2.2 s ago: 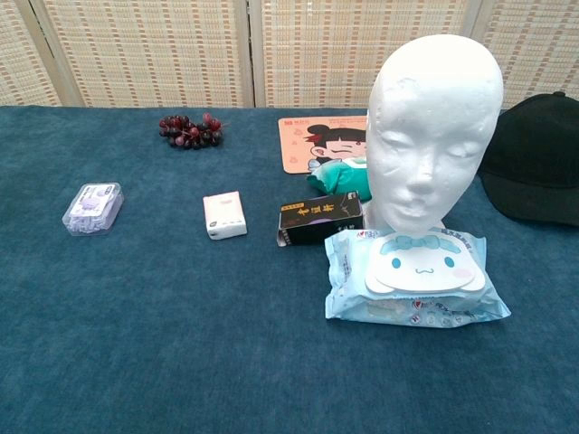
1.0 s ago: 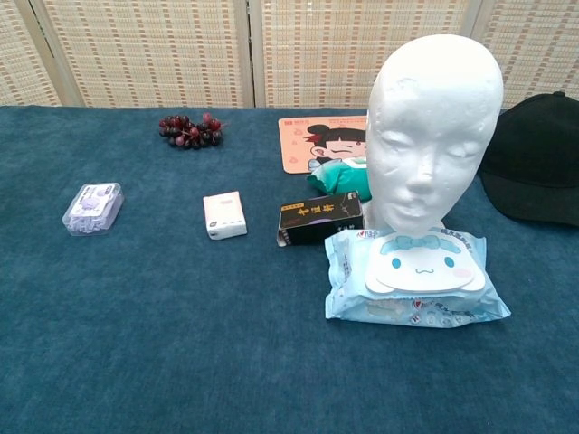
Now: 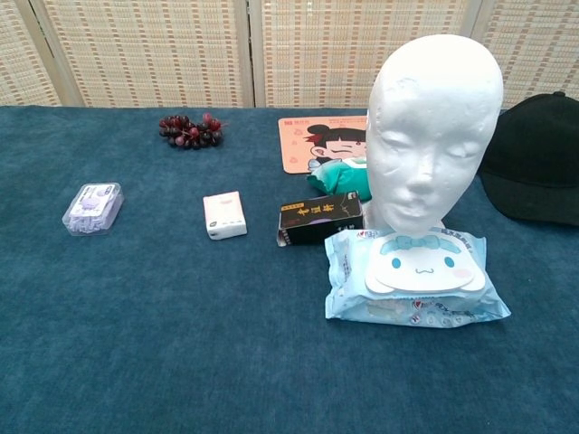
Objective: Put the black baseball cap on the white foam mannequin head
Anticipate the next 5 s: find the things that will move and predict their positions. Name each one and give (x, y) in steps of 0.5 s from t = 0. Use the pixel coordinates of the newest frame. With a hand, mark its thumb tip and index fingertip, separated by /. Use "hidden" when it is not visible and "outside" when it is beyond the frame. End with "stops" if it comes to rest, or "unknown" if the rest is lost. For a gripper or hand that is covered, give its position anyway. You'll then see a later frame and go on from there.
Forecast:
black baseball cap: (546, 160) (546, 160) (546, 160) (546, 160) (546, 158) (545, 151) (544, 136) (543, 133) (544, 132) (545, 111) (547, 98)
five-fingered robot hand: outside outside outside (564, 228)/(577, 185) (559, 226)/(576, 187) (557, 217)/(576, 185) (555, 195)/(576, 170) (554, 190)/(566, 160) (557, 189)/(561, 150) outside outside

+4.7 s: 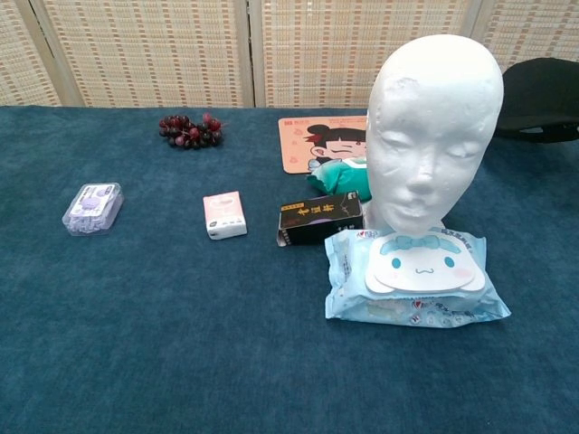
black baseball cap: (546, 100) (547, 96) (549, 97) (550, 92) (550, 91) (537, 67) (510, 40) (473, 25) (457, 27) (453, 34) (441, 44)

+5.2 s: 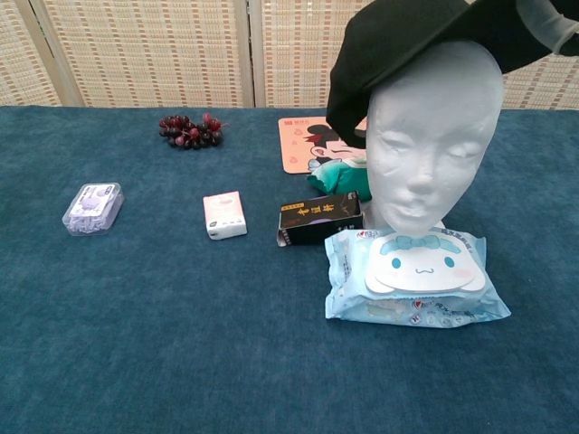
black baseball cap: (437, 48) (434, 53) (434, 83) (427, 70) (424, 69) (430, 77) (436, 88) (439, 98) (448, 119) (450, 124) (450, 124)
five-fingered robot hand: (522, 3)/(529, 0) (518, 33)/(523, 10) (515, 44)/(518, 24) (512, 80)/(517, 64) (508, 124)/(513, 105) (518, 142)/(525, 122) (529, 155)/(536, 135) (528, 176)/(536, 157) (533, 200)/(518, 141) (543, 215)/(517, 104) outside

